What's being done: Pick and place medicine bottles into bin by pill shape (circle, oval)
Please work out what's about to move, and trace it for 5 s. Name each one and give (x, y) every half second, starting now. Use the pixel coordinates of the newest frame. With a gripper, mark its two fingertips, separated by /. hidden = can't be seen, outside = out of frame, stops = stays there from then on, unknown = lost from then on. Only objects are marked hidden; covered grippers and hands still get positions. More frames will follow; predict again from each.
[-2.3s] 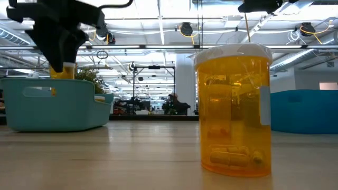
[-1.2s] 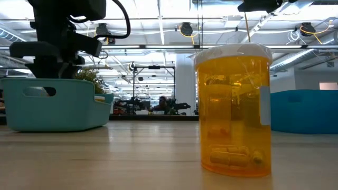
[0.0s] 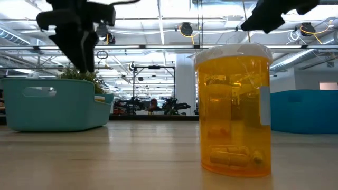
amber pill bottle with white cap: (218, 109) (218, 109) (218, 109) (218, 109) (214, 110) (212, 110) (211, 110) (209, 98) (205, 77) (202, 57) (199, 46)
robot's left gripper: (92, 73)/(83, 74) (104, 57)/(96, 57) (113, 50)/(105, 48) (116, 49)/(108, 46) (122, 44)/(115, 41) (127, 36)/(119, 29) (134, 12)/outside (150, 6)/outside (156, 16)/(154, 3) (170, 18)/(168, 2) (184, 36)/(188, 21)
robot's right gripper: (253, 15)/(243, 27) (254, 77)/(242, 83) (248, 125)/(239, 122) (234, 130)/(230, 126) (232, 143)/(228, 136) (221, 141)/(219, 133) (210, 153)/(210, 146) (204, 136)/(203, 133) (199, 65)/(200, 75) (197, 52)/(198, 61) (195, 59)/(195, 68)

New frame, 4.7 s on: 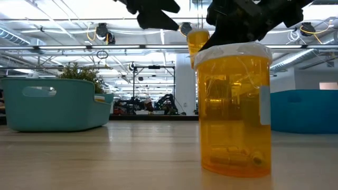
amber pill bottle with white cap: (200, 49) (198, 45) (197, 44) (197, 44) (198, 46) (196, 47) (184, 44) (148, 35) (114, 38) (96, 65) (90, 89)
robot's left gripper: (177, 28)/(177, 12) (189, 36)/(192, 19) (191, 32)/(195, 16) (189, 38)/(192, 24) (196, 44)/(199, 36) (197, 43)/(199, 37) (192, 43)/(194, 36) (152, 29)/(153, 23) (117, 29)/(116, 25) (97, 60)/(100, 60) (90, 82)/(97, 82)
robot's right gripper: (196, 58)/(196, 67) (193, 57)/(193, 65) (192, 56)/(191, 63) (192, 56)/(191, 63) (193, 59)/(192, 65) (193, 59)/(192, 65) (196, 57)/(194, 68) (207, 60)/(203, 71) stops

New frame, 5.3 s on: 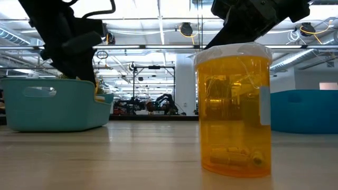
amber pill bottle with white cap: (88, 97) (89, 101) (90, 104) (92, 108) stops
labelled amber bottle of oval pills: (234, 110) (234, 110) (234, 110) (234, 110) (234, 110) (234, 110) (234, 110) (234, 110) (234, 110) (231, 110) (218, 96)
robot's left gripper: (85, 87)/(94, 88) (85, 96)/(94, 98) (86, 100)/(95, 102) (87, 96)/(97, 98) (99, 67)/(107, 67) (109, 42)/(114, 36) (122, 25)/(122, 12) (120, 24)/(119, 9) (120, 22)/(118, 7) (120, 22)/(119, 7) (124, 7)/outside
robot's right gripper: (203, 54)/(199, 65) (203, 53)/(198, 65) (203, 54)/(198, 65) (203, 54)/(198, 65) (203, 53)/(199, 65) (252, 25)/(224, 51) (319, 49)/(257, 81) (314, 150)/(240, 143) outside/(221, 163) outside/(216, 172) (233, 148)/(212, 145)

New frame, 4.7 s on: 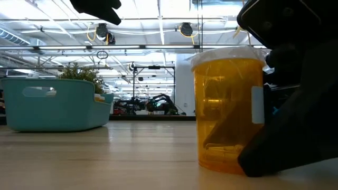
labelled amber bottle of oval pills: (230, 110) (211, 86) (201, 77) (198, 77) (194, 78) (195, 79) (194, 79) (194, 79) (194, 79) (193, 78) (180, 71)
robot's left gripper: (120, 22)/(119, 7) (128, 3)/outside (145, 32)/(142, 6) (159, 42)/(157, 16) (169, 61)/(169, 34) (180, 73)/(184, 48) (187, 73)/(192, 46) (190, 80)/(197, 55) (192, 87)/(200, 64) (195, 79)/(199, 65) (191, 73)/(193, 56)
robot's right gripper: (246, 181)/(216, 164) (222, 114)/(212, 123) (198, 87)/(197, 99) (194, 87)/(194, 98) (193, 89)/(194, 99) (199, 94)/(199, 103) (201, 94)/(200, 104) (201, 93)/(199, 103) (200, 93)/(199, 103) (199, 93)/(198, 102) (206, 90)/(203, 102)

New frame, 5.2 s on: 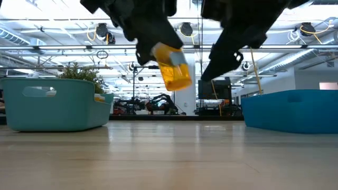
labelled amber bottle of oval pills: (172, 65) (147, 42) (104, 36) (75, 52) (66, 75) (65, 92) (63, 103) (62, 104) (60, 107) hidden hidden
robot's left gripper: (179, 65)/(179, 49) (161, 39)/(160, 23) (114, 32)/(108, 17) (87, 47)/(81, 38) (78, 71)/(73, 66) (75, 88)/(72, 84) (73, 93)/(71, 90) (82, 79)/(79, 74) (78, 80)/(76, 76) (75, 80)/(71, 76) (90, 59)/(88, 55)
robot's right gripper: (210, 67)/(204, 85) (186, 47)/(183, 66) (197, 53)/(190, 71) (198, 52)/(191, 71) (198, 52)/(190, 70) (198, 52)/(190, 70) (198, 52)/(190, 70) (198, 52)/(190, 70) (194, 46)/(187, 66) (194, 46)/(186, 65) (194, 44)/(186, 62)

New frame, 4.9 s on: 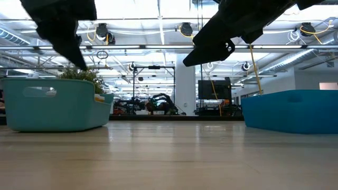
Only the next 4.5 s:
robot's left gripper: (85, 71)/(83, 67) outside outside (114, 24)/(114, 24) (108, 43)/(108, 43) (98, 47)/(98, 47) (94, 53)/(94, 53) (93, 55)/(93, 55) (92, 53)/(92, 53) (85, 48)/(85, 48)
robot's right gripper: (194, 46)/(186, 65) (193, 6)/(189, 15) (213, 9)/(213, 10) (237, 34)/(237, 34) (250, 44)/(250, 44) (257, 55)/(257, 55) (260, 54)/(260, 54) (263, 53)/(263, 53) (268, 43)/(268, 43) (269, 44)/(269, 44)

